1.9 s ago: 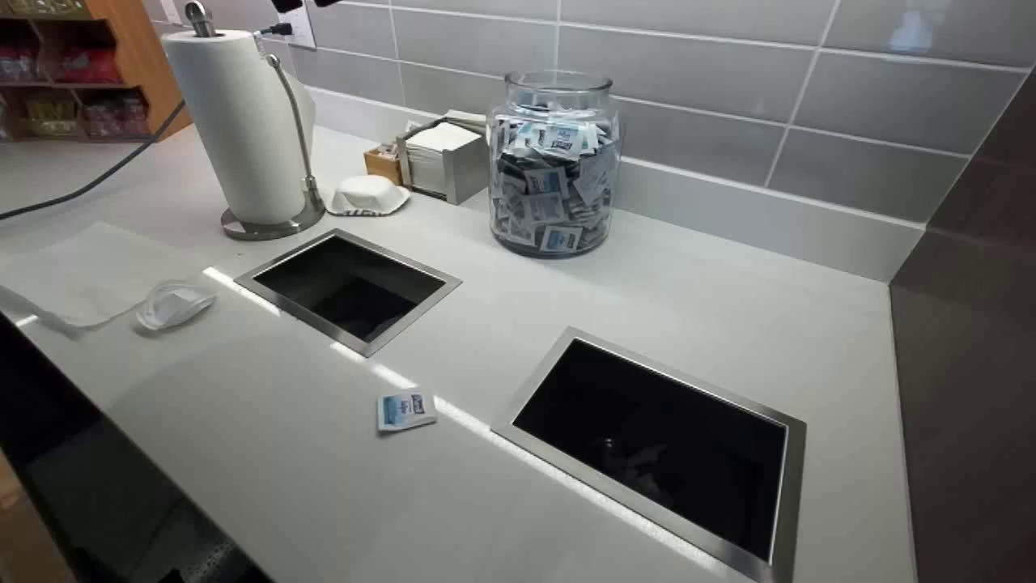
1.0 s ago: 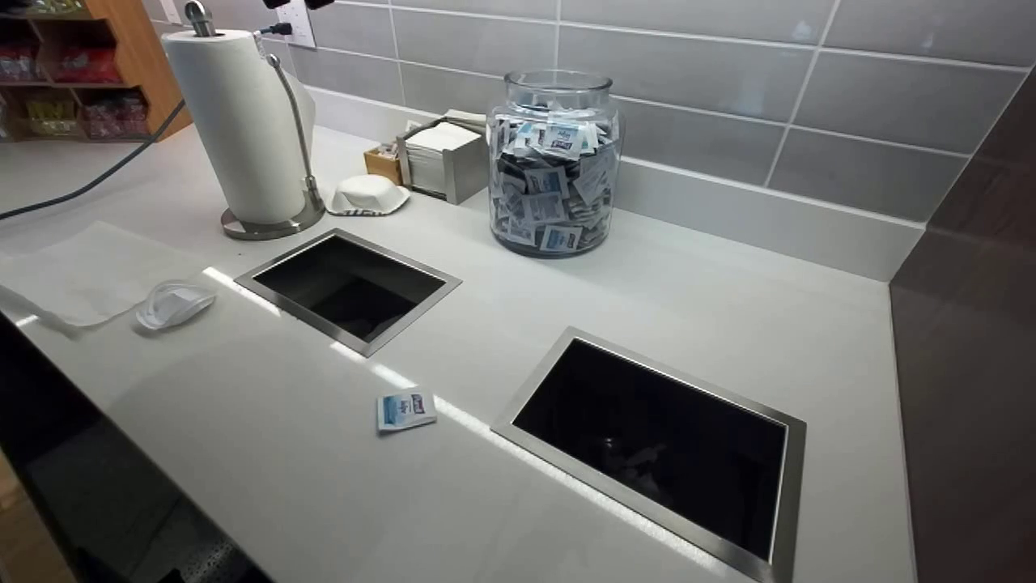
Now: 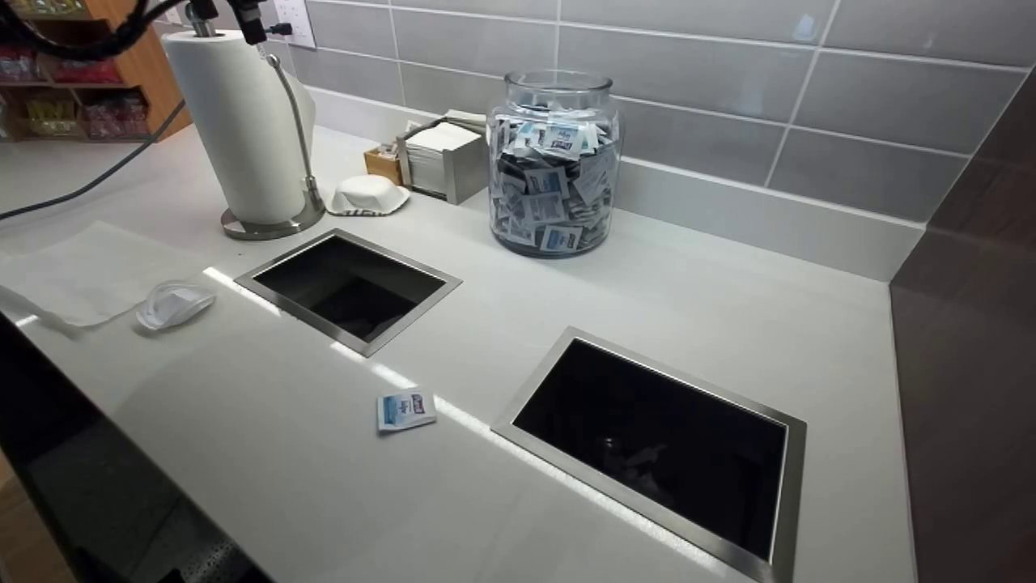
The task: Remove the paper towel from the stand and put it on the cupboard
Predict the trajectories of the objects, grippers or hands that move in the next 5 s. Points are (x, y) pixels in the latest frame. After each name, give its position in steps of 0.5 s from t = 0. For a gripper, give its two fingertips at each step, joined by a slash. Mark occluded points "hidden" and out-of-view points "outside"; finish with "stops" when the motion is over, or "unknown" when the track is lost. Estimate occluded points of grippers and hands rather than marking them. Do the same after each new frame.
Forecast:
white paper towel roll: (241, 128) (241, 128) (241, 128) (241, 128) (241, 128) (246, 126) (243, 123) (238, 114) (222, 96) (204, 78) (185, 57)
black robot gripper: (204, 16)/(252, 32) (197, 20)/(246, 36) (198, 28)/(249, 47) (204, 35)/(255, 58) (209, 42)/(261, 70) (216, 42)/(255, 67) (214, 39)/(244, 58) (209, 27)/(239, 45) (193, 0)/(223, 16) outside outside

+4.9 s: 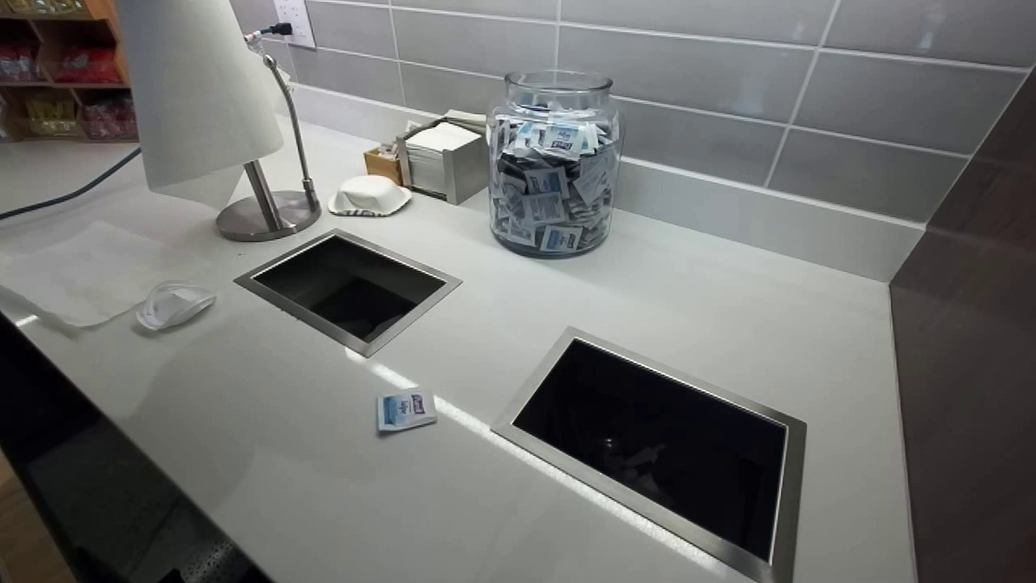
white paper towel roll: (188, 60) (170, 39) (158, 25) (147, 16) (134, 8) (116, 4) (95, 1) (78, 0) (63, 0) (47, 0) (26, 0)

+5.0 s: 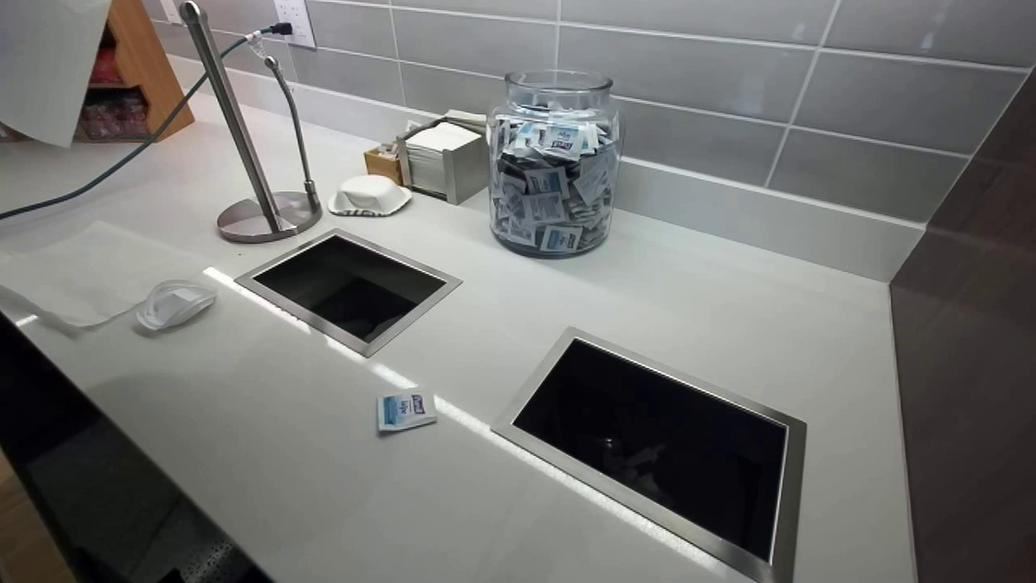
white paper towel roll: (26, 0) (36, 11) (46, 30) (55, 67) (73, 100) (91, 125) (94, 137) (97, 148) (100, 156) stops

